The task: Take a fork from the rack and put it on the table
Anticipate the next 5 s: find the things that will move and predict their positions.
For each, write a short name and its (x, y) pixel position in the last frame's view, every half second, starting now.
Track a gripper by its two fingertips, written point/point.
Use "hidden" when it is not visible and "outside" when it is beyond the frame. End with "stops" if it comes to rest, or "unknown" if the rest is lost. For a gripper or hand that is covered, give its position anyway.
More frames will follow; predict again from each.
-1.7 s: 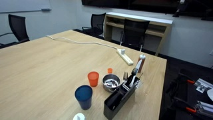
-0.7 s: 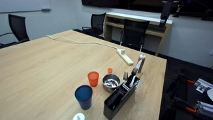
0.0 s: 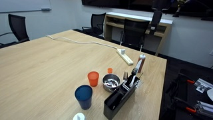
silver fork: (123, 84) (123, 84) (123, 84) (123, 84) (123, 84) (123, 84) (123, 84) (122, 83) (121, 82) (121, 79) (121, 70)
black cutlery rack: (121, 98) (121, 98) (121, 98) (121, 98) (121, 98) (121, 98) (121, 98) (120, 97) (120, 96) (119, 95) (116, 93)
gripper: (153, 32)/(151, 34) (145, 43)/(143, 46) (134, 56)/(133, 60) (132, 63)/(132, 68) (130, 68)/(131, 74) (128, 71)/(129, 78) (126, 73)/(126, 81) (125, 77)/(125, 81) (124, 78)/(124, 79) (121, 73)/(121, 73) (123, 61)/(122, 62)

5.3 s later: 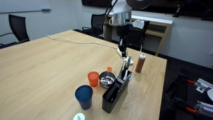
silver fork: (122, 65) (122, 55) (126, 45) (138, 44) (146, 58) (152, 71) (148, 79) (151, 85) (155, 89) (155, 93) (154, 96)
gripper: (124, 56)/(124, 56) (122, 47)/(122, 47) (124, 38)/(124, 38) (148, 33)/(148, 33) (166, 52)/(166, 52) (154, 63)/(154, 63) (151, 72)/(151, 72) (153, 77)/(153, 77) (157, 79)/(157, 79) (157, 78)/(157, 78) (157, 85)/(157, 85)

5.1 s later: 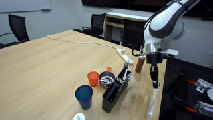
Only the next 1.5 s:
silver fork: (154, 97) (141, 100) (135, 109) (136, 109)
gripper: (156, 87)/(156, 87) (143, 91)/(143, 91) (142, 89)/(140, 90) (143, 88)/(140, 90)

